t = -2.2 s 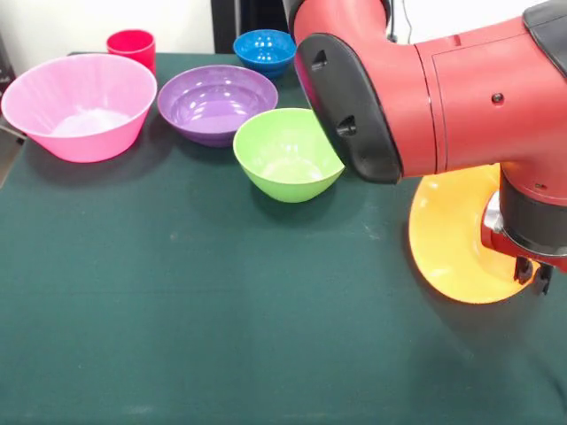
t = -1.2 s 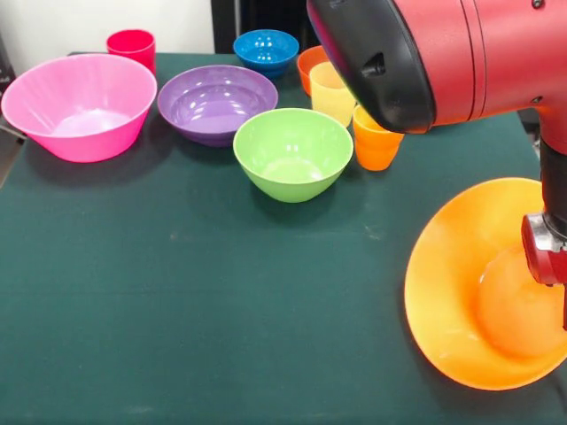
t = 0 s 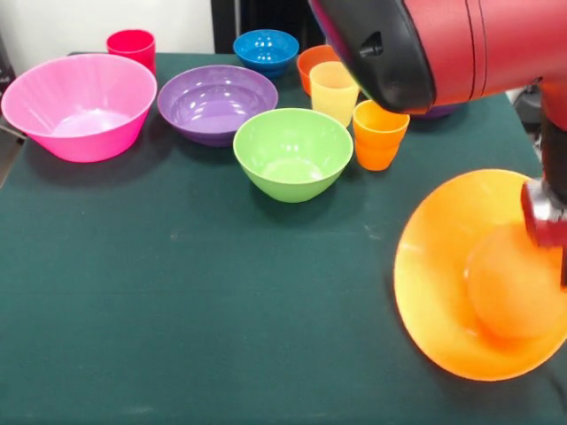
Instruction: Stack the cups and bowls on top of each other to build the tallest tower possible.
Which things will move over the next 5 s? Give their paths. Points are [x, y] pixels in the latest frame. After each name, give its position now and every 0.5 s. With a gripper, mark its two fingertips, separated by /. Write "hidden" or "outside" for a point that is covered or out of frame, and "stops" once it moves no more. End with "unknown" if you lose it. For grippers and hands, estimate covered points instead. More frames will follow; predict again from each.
large orange bowl: [490, 274] [523, 171] [549, 135] [551, 113] [548, 135] [546, 126] [541, 110] [531, 112] [522, 122] [526, 124] [538, 122]
gripper: outside outside outside outside outside outside outside outside [560, 135]/[560, 135] [547, 137]/[547, 137] [564, 132]/[564, 132]

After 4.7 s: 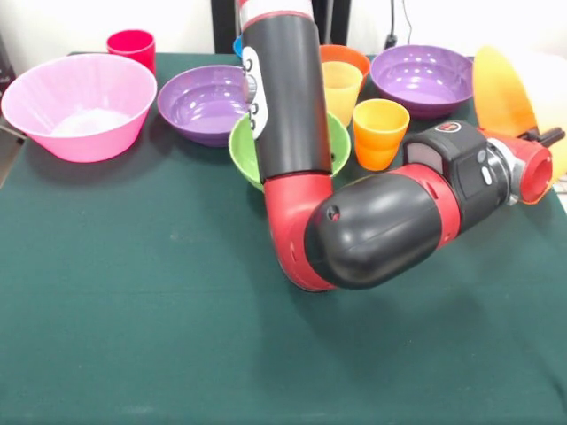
large orange bowl: [530, 123] [544, 121] [537, 126] [517, 139] [494, 135] [485, 129] [462, 118] [454, 118] [488, 127] [508, 97] [511, 131]
green bowl: [290, 151] [290, 144] [287, 142] [291, 141] [299, 142] [295, 141] [292, 140] [293, 140] [303, 141] stops
gripper: [556, 134]/[556, 134] outside [554, 134]/[554, 134] [519, 150]/[519, 150] [498, 145]/[498, 145] [490, 129]/[490, 129] [472, 110]/[472, 110] [468, 119]/[468, 119] [493, 108]/[493, 108] [510, 80]/[510, 80] [521, 102]/[521, 102]

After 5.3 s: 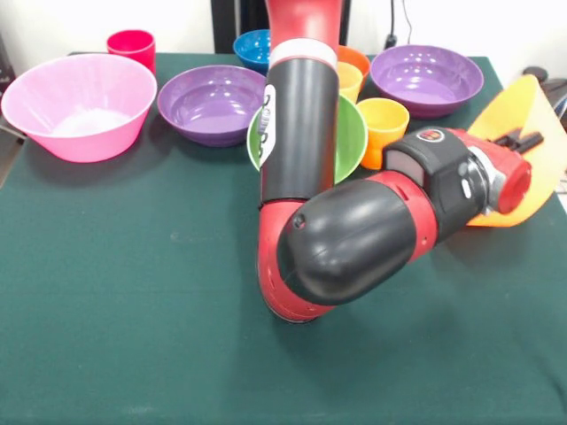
large orange bowl: [514, 151] [518, 152] [522, 152] [533, 154] [546, 157] [545, 153] [539, 158] [532, 163] [525, 160] [518, 155] [502, 153]
gripper: [535, 139]/[535, 139] [540, 141]/[540, 141] [542, 136]/[542, 136] [557, 132]/[557, 132] outside outside outside [544, 133]/[544, 133] [529, 119]/[529, 119] [509, 109]/[509, 109] [472, 107]/[472, 107]

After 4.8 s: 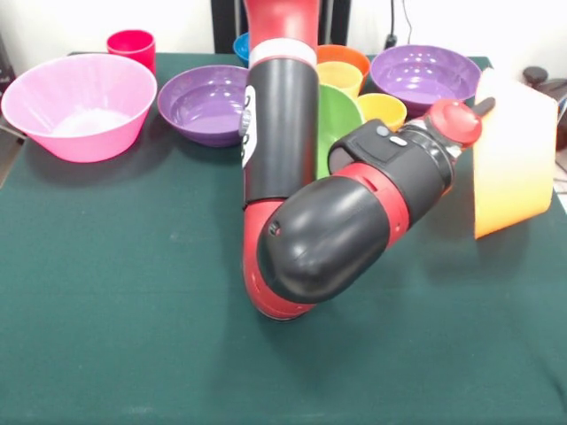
large orange bowl: [514, 152] [485, 153] [478, 166] [485, 179] [489, 185] [478, 223] [478, 238] [478, 239] [478, 239] [474, 231] [468, 223]
green bowl: [306, 135] [313, 138] [322, 142] [327, 143] [333, 145] stops
orange cup: [377, 128] [377, 128] [381, 127] [383, 127] [389, 125] [427, 135] [438, 142] [438, 146] hidden [438, 146] [438, 142]
gripper: [490, 107]/[490, 107] [447, 108]/[447, 108] [456, 121]/[439, 142] [479, 156]/[460, 177] [485, 171]/[466, 193] [474, 268]/[450, 288] [488, 281]/[459, 301] [500, 297]/[467, 315] [514, 328]/[477, 341] [504, 316]/[469, 323] [505, 286]/[471, 287]

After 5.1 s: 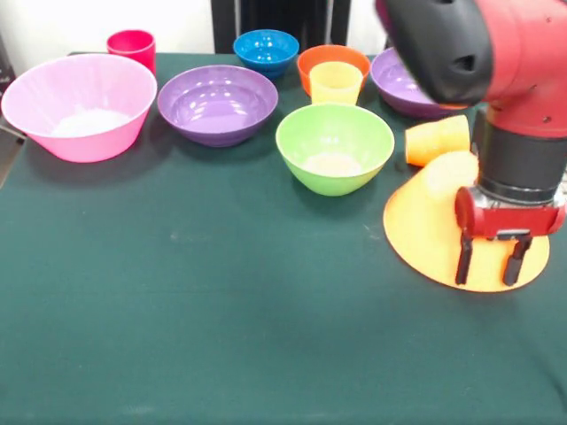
large orange bowl: [467, 221] [465, 226] [465, 226] [465, 226] [465, 226] [446, 232] [431, 238] [383, 253] [307, 286] [289, 295] [289, 295]
gripper: [508, 284]/[473, 285] outside/[532, 301] outside outside outside [554, 219]/[524, 212] [543, 226]/[511, 219] [502, 245]/[470, 236] [418, 267]/[386, 255] [407, 275]/[375, 262] [411, 268]/[379, 256]

